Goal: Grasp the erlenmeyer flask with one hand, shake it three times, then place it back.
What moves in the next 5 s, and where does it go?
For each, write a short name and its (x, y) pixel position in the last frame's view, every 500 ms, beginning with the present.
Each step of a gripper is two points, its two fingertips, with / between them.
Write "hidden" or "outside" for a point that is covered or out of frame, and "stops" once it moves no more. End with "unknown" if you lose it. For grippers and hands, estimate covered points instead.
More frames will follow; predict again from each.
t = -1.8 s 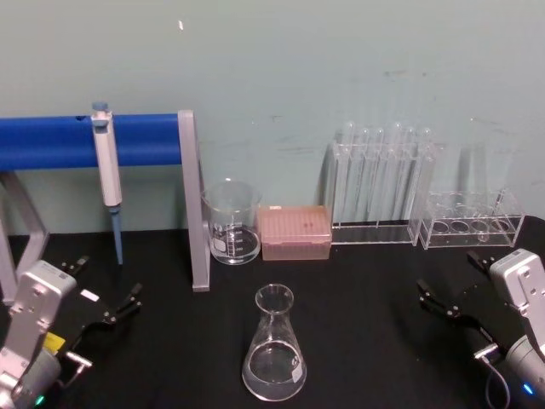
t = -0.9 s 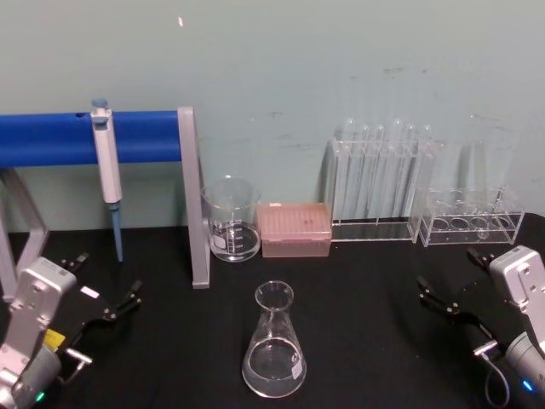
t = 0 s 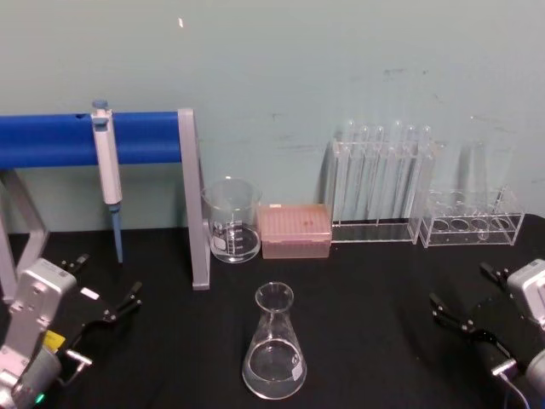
robot's right gripper: (440, 301)/(488, 272) (438, 337)/(484, 301) (404, 373)/(445, 330) (355, 387)/(390, 337) (326, 374)/(359, 324) (307, 354)/(338, 307) (293, 345)/(322, 300) (277, 342)/(305, 297) (268, 338)/(295, 293) (261, 335)/(288, 290) (260, 335)/(288, 291)

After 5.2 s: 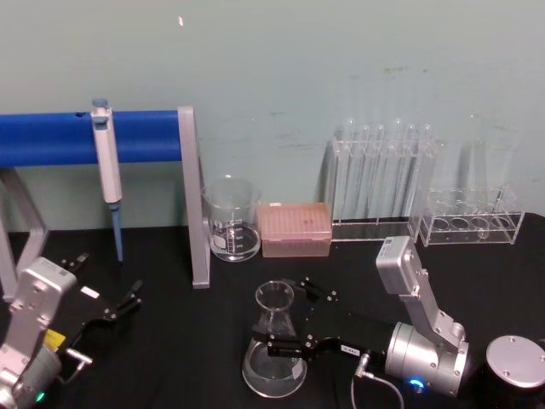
glass erlenmeyer flask: (274, 345) (274, 345) (274, 345) (274, 345) (274, 345) (272, 342) (285, 298) (310, 278) (308, 280) (306, 282) (304, 285)
robot's right gripper: (260, 335)/(288, 291) (261, 335)/(288, 291) (263, 329)/(284, 296) (267, 322)/(280, 302) (268, 322)/(280, 302) (267, 319)/(280, 299) (284, 274)/(300, 255) (310, 252)/(328, 235) (319, 251)/(337, 234) (321, 252)/(340, 235) (305, 260)/(323, 242)

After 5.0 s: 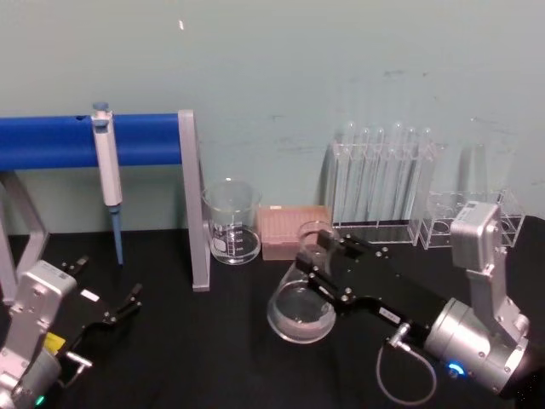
glass erlenmeyer flask: (304, 285) (250, 313) (203, 341) (225, 317) (304, 276) (376, 259) (384, 261) (335, 281) (257, 312) (229, 323) (254, 306)
robot's right gripper: (305, 260)/(323, 242) (252, 285)/(268, 263) (199, 316)/(213, 290) (222, 294)/(237, 271) (301, 253)/(320, 235) (381, 234)/(403, 220) (400, 235)/(422, 221) (345, 251)/(365, 235) (251, 285)/(268, 262) (223, 299)/(239, 275) (242, 285)/(259, 263)

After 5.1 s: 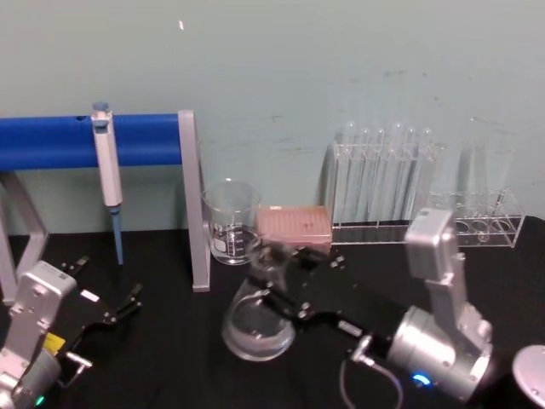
glass erlenmeyer flask: (261, 301) (344, 278) (413, 259) (412, 259) (367, 270) (321, 280) (288, 303) (286, 316) (285, 328) (284, 339) (284, 343)
robot's right gripper: (256, 277)/(273, 256) (351, 240)/(372, 224) (425, 231)/(447, 220) (422, 231)/(445, 220) (370, 240)/(390, 226) (322, 256)/(340, 240) (285, 280)/(303, 262) (281, 296)/(298, 278) (280, 307)/(296, 290) (278, 314)/(293, 296) (277, 319)/(292, 301)

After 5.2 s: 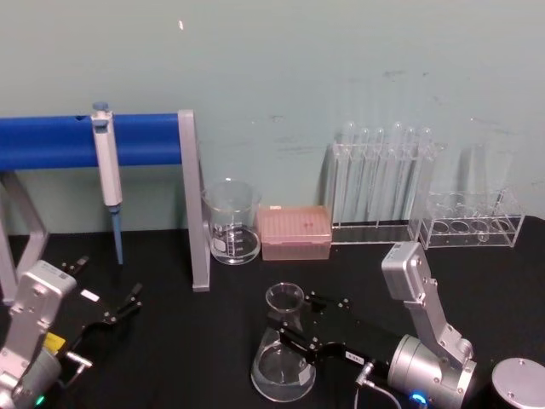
robot's right gripper: (277, 320)/(292, 302) (277, 320)/(292, 303) (277, 321)/(292, 303) (275, 327)/(295, 304) (269, 334)/(302, 295) (269, 333)/(302, 294) (276, 334)/(310, 295) (293, 350)/(327, 309) (339, 329)/(378, 295) (371, 291)/(416, 264) (392, 284)/(441, 264)

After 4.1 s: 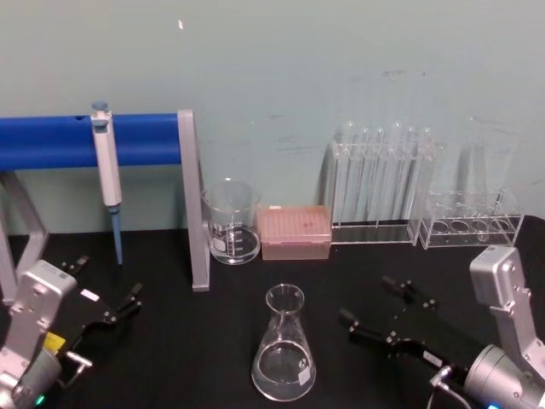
robot's right gripper: (348, 319)/(388, 287) (376, 287)/(422, 262) (396, 285)/(445, 267) (403, 295)/(453, 279) stops

